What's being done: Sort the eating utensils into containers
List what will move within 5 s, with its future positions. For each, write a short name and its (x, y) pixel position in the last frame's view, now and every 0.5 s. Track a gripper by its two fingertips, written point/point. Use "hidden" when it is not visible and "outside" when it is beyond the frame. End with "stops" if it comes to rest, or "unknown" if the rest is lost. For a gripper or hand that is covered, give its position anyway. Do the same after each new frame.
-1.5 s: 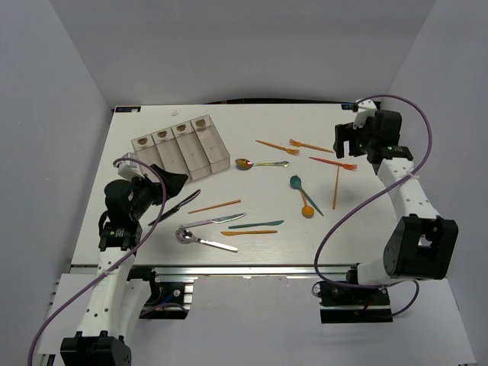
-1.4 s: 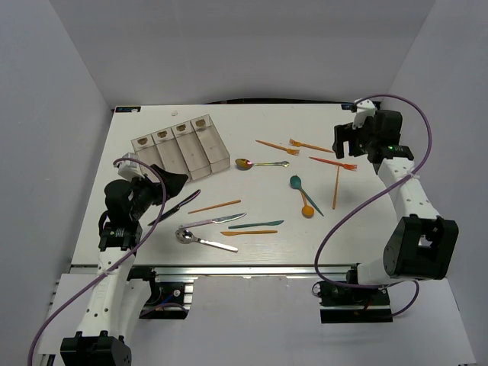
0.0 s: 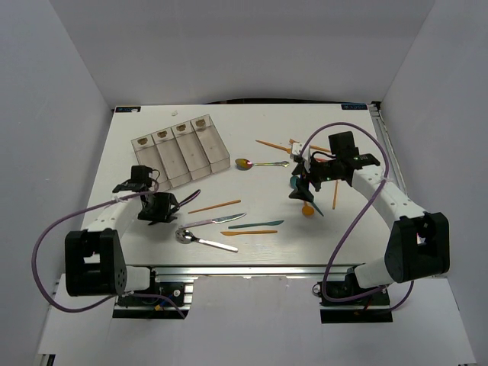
black knife: (175, 207) (175, 207) (175, 207) (175, 207) (175, 207) (170, 208) (156, 203) (148, 187) (149, 153) (149, 157) (151, 169)
robot's left gripper: (175, 218)/(177, 205) (181, 214)/(182, 200) (183, 211)/(183, 199) (183, 211)/(182, 197) (182, 209)/(181, 200) (177, 209)/(176, 207) (159, 210)/(159, 207) (152, 191)/(153, 189) (149, 158)/(152, 157) (150, 161)/(152, 160) (143, 165)/(161, 159)

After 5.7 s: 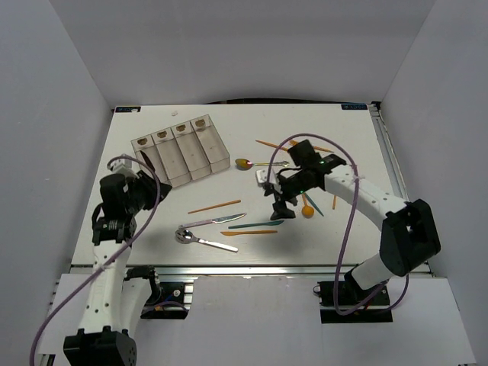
silver knife with pinkish handle: (213, 221) (213, 221) (213, 221) (213, 221) (212, 218) (211, 211) (202, 198) (180, 179) (158, 161) (150, 156) (152, 161)
robot's left gripper: (166, 188)/(170, 186) (190, 211)/(201, 204) (208, 212)/(222, 218) (205, 217)/(212, 225) (206, 217)/(209, 221) (207, 214)/(208, 216) (211, 196)/(213, 198) (188, 171)/(190, 172) (156, 156)/(159, 155) (146, 156)/(149, 155) (149, 164)/(158, 158)
robot's right gripper: (270, 219)/(265, 196) (254, 227)/(241, 205) (290, 199)/(286, 175) (291, 206)/(286, 183) (291, 207)/(286, 184) stops

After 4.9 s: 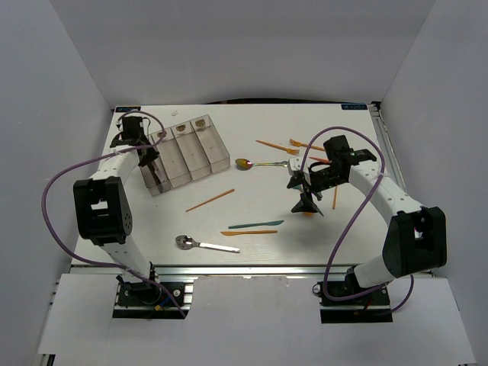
silver knife with pinkish handle: (151, 158) (155, 169) stops
robot's left gripper: (150, 161)/(153, 158) (147, 167)/(162, 157) (157, 168)/(176, 158) (169, 187)/(184, 176) (171, 187)/(185, 176) (172, 188)/(185, 176) (173, 188)/(186, 176) (171, 190)/(185, 178) (168, 195)/(182, 184) (168, 197)/(182, 186) (178, 202)/(189, 191)
robot's right gripper: (291, 210)/(287, 188) (290, 208)/(288, 185) (293, 182)/(306, 166) (311, 156)/(328, 146) (309, 159)/(319, 147) (290, 160)/(293, 145) (281, 215)/(274, 199) (258, 224)/(255, 215) (254, 226)/(252, 218) (253, 227)/(253, 221) (252, 220)/(252, 220)

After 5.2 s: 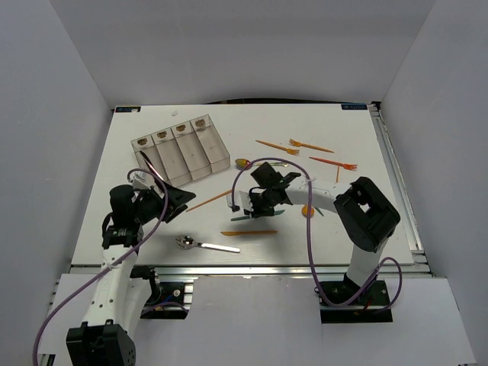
teal plastic knife: (258, 215) (257, 207) (250, 209) (250, 208) (229, 188) (178, 161) (153, 165) (153, 163) (157, 166) stops
robot's left gripper: (186, 205)/(194, 194) (214, 208)/(219, 201) (237, 208)/(241, 205) (251, 216)/(252, 215) (237, 204)/(238, 203) (166, 162)/(167, 161) (158, 166)/(159, 166) (154, 172)/(157, 170) (151, 170)/(158, 165) (147, 176)/(165, 165) (155, 192)/(169, 179)
robot's right gripper: (255, 216)/(255, 215) (256, 205)/(256, 205) (250, 209)/(250, 208) (249, 207)/(249, 207) (254, 205)/(249, 198) (256, 205)/(255, 204) (258, 204)/(258, 203) (259, 205)/(259, 203) (260, 219)/(258, 213) (258, 245)/(256, 233) (254, 236)/(254, 227)

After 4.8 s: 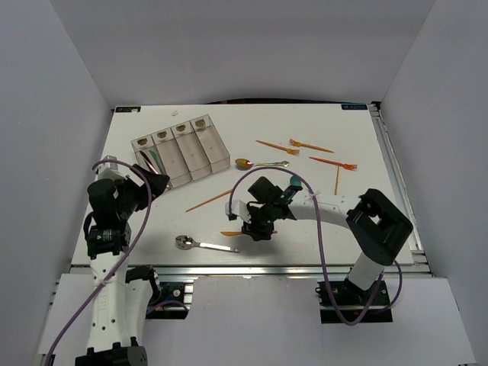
orange plastic knife: (249, 233) (249, 231) (239, 207) (235, 198) (226, 194) (192, 172) (156, 164) (146, 161) (146, 163) (160, 166) (161, 166)
robot's left gripper: (151, 189)/(167, 176) (169, 200)/(177, 186) (203, 202)/(210, 191) (217, 193)/(226, 183) (226, 187)/(226, 187) (177, 155)/(177, 155) (140, 154)/(140, 154) (141, 153)/(141, 153) (143, 155)/(143, 155) (141, 159)/(150, 153) (134, 164)/(153, 152)
robot's right gripper: (254, 240)/(254, 228) (254, 230)/(254, 230) (242, 206)/(242, 206) (237, 199)/(237, 199) (233, 198)/(233, 198) (242, 207)/(244, 187) (252, 200)/(255, 179) (256, 197)/(259, 177) (256, 197)/(259, 177) (257, 196)/(260, 176) (267, 185)/(268, 161)

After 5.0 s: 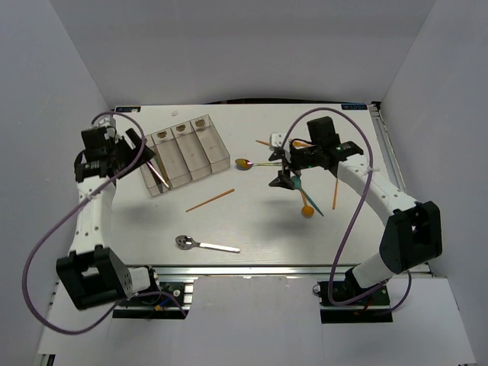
teal plastic spoon: (305, 194) (305, 194) (305, 194) (305, 194) (306, 194) (309, 188) (307, 186) (286, 170) (265, 176) (262, 175) (260, 175)
robot's left gripper: (136, 165)/(154, 154) (161, 201)/(173, 186) (166, 204)/(176, 189) (166, 202)/(176, 188) (166, 202)/(176, 187) (167, 201)/(176, 186) (173, 195)/(181, 182) (217, 195)/(225, 187) (245, 177)/(253, 172) (253, 174)/(260, 169) (254, 172)/(261, 167)
robot's right gripper: (268, 184)/(268, 160) (277, 183)/(274, 160) (295, 176)/(302, 161) (305, 186)/(311, 179) (306, 196)/(313, 189) (310, 192)/(312, 189) (310, 190)/(310, 190) (286, 175)/(286, 175) (265, 179)/(265, 179) (262, 177)/(262, 177) (261, 178)/(261, 178)

